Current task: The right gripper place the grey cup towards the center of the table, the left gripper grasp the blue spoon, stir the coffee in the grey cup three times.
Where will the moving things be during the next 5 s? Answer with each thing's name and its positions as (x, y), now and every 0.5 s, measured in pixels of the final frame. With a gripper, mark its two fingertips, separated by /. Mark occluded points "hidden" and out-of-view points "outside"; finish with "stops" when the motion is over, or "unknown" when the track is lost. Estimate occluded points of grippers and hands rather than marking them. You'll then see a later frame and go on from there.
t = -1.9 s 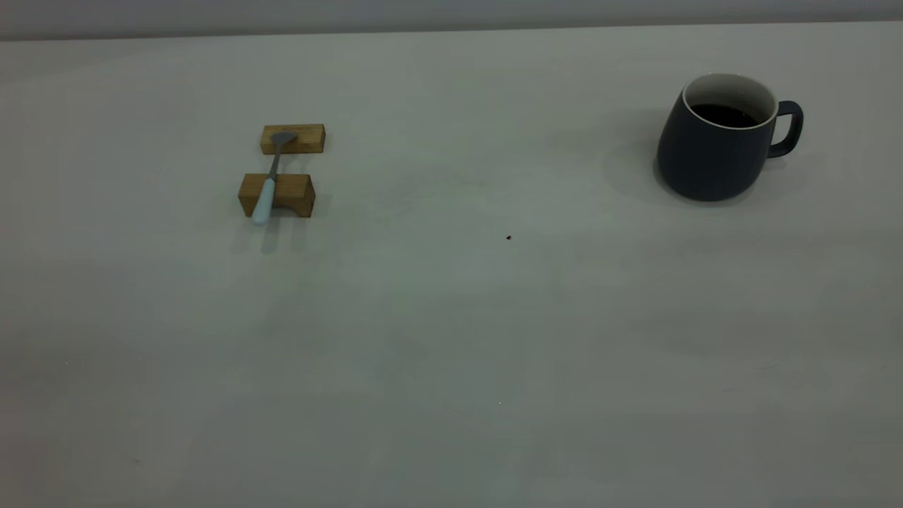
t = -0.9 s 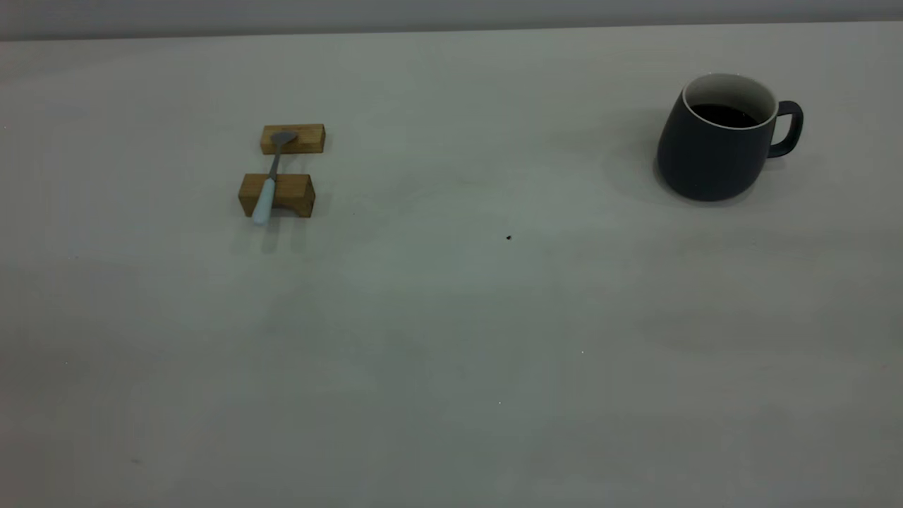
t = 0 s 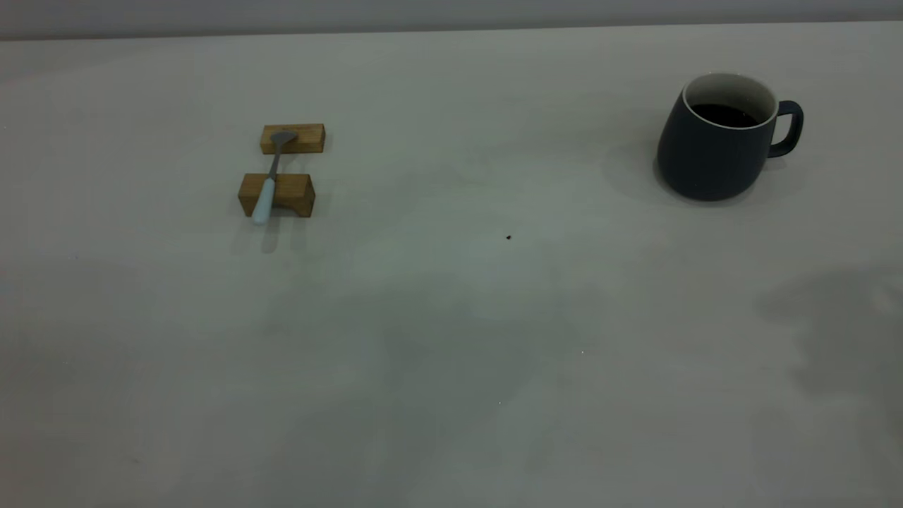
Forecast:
dark grey cup of coffee: (722, 137) (722, 137) (722, 137) (722, 137) (722, 137) (683, 144) (631, 153) (586, 161) (552, 166) (517, 171) (502, 174)
robot's right gripper: outside (891, 44)/outside (830, 99)/(836, 44) (823, 115)/(817, 59) (799, 141)/(783, 86) (780, 146)/(772, 111) (739, 147)/(737, 133) (615, 172)/(614, 157) (556, 178)/(558, 163) (561, 193)/(569, 140) (644, 3)/outside

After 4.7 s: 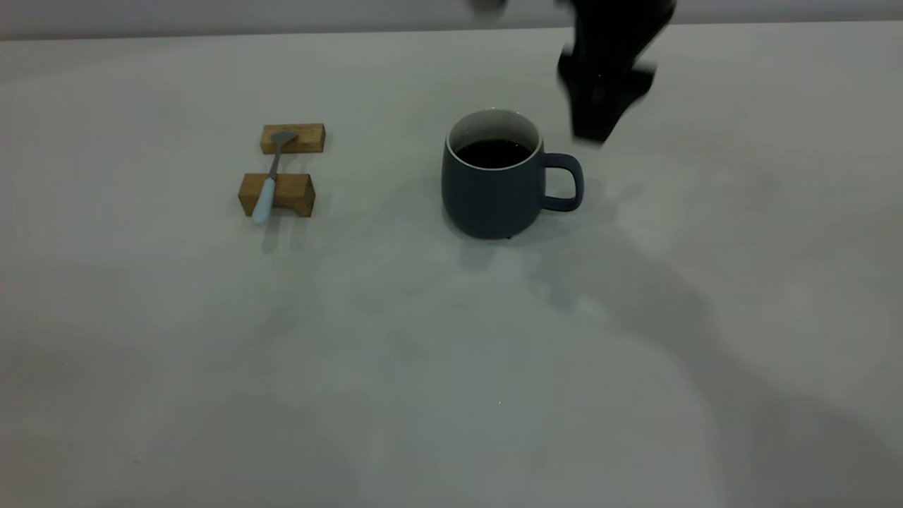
robot's right gripper: (585, 138)/(598, 79) outside outside outside outside outside outside stops

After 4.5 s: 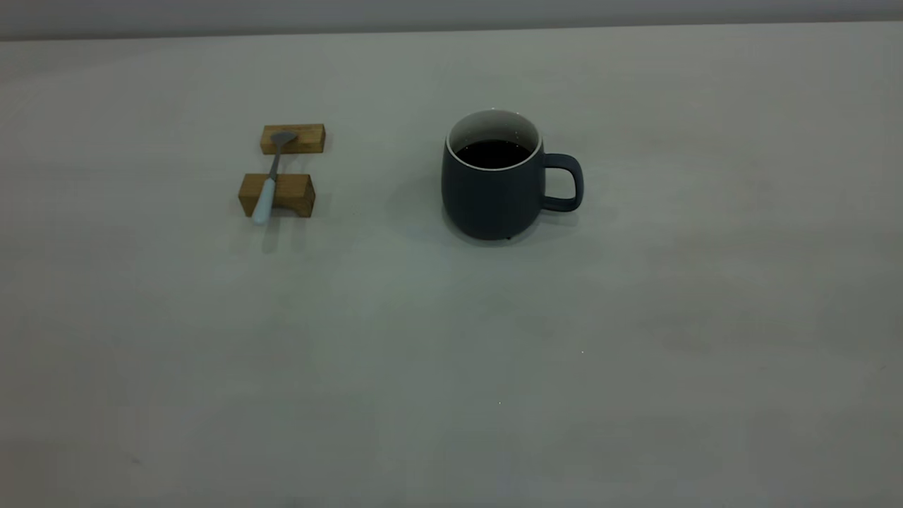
blue-handled spoon: (272, 178) (272, 178) (272, 178) (272, 178) (272, 178) (272, 175) (281, 20) (418, 11) (501, 26) (502, 78) (507, 105)
robot's left gripper: outside outside (99, 98)/(180, 89) (184, 187)/(254, 181) (228, 226)/(289, 223) (266, 215)/(281, 214) (286, 72)/(304, 65) outside outside (552, 10)/(556, 1) (543, 76)/(549, 63)

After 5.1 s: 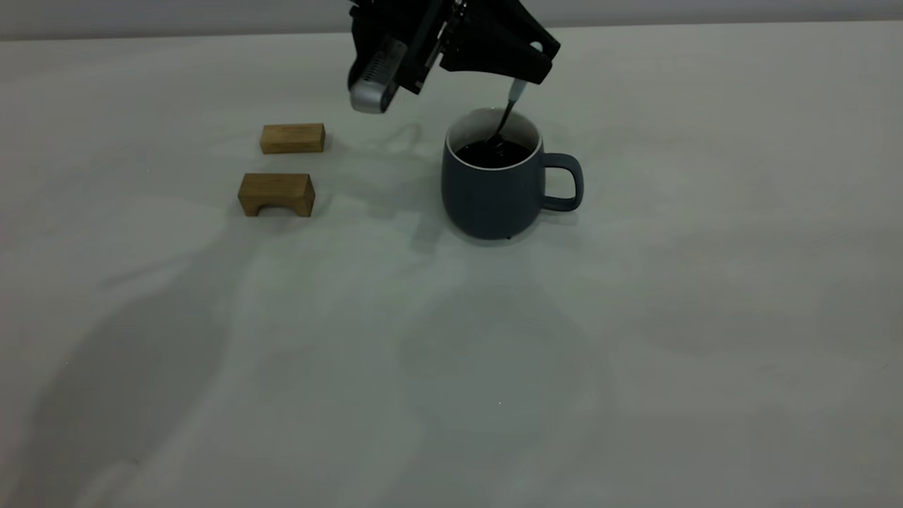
blue-handled spoon: (508, 109) (497, 129) (504, 132) (518, 118) (490, 126) (512, 123) (512, 132) (493, 139) (508, 143) (516, 151) (511, 156)
robot's left gripper: (546, 76)/(552, 63) (565, 85)/(567, 77) (520, 82)/(525, 72) (574, 75)/(578, 65) (524, 100)/(527, 92) (553, 67)/(557, 57) (551, 103)/(553, 97) (514, 100)/(521, 89) (552, 124)/(560, 114) (558, 128)/(567, 118) (549, 138)/(572, 109)

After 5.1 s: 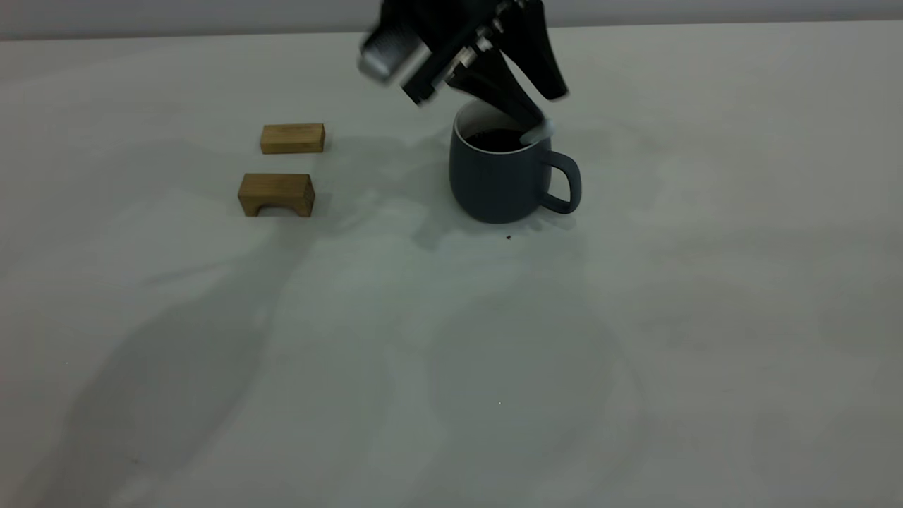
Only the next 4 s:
robot's left gripper: (535, 127)/(560, 98) outside outside outside outside outside outside outside outside

